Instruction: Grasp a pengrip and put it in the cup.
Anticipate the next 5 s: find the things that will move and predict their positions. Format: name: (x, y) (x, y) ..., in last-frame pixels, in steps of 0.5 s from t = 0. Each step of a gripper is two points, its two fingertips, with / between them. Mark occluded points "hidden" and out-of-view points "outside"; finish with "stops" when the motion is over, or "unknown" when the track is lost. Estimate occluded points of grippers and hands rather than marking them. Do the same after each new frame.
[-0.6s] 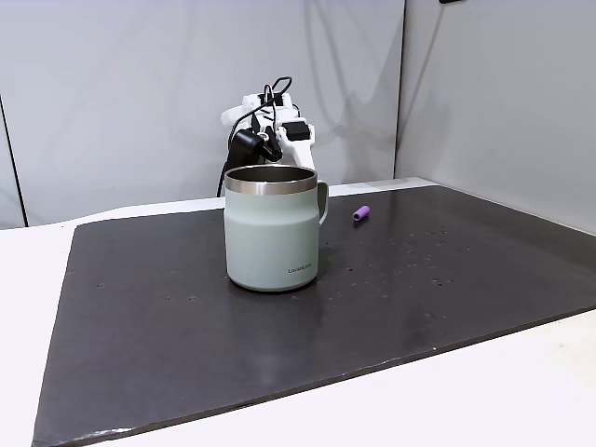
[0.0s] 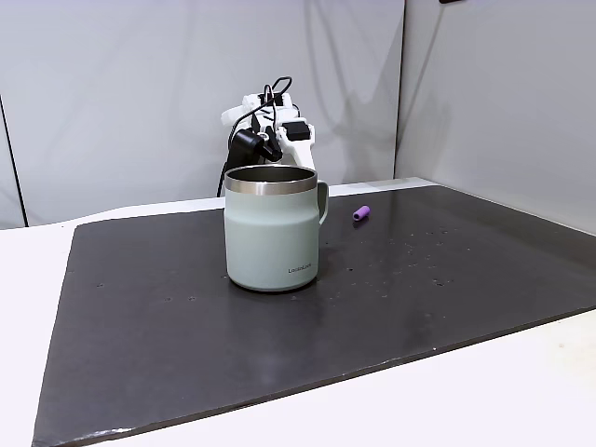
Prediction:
purple pen grip: (361, 213) (361, 213) (361, 213) (361, 213) (361, 213) (361, 213) (357, 213) (350, 201) (322, 170) (278, 140) (267, 119)
white robot gripper: (305, 194)/(311, 193) (317, 181)/(322, 179) (328, 169)/(334, 167) (345, 182)/(359, 178) (360, 195)/(387, 190) (351, 210)/(378, 211) (351, 215)/(364, 216) (345, 202)/(356, 203) (317, 171)/(326, 171) (273, 140)/(281, 140) (262, 120)/(269, 119)

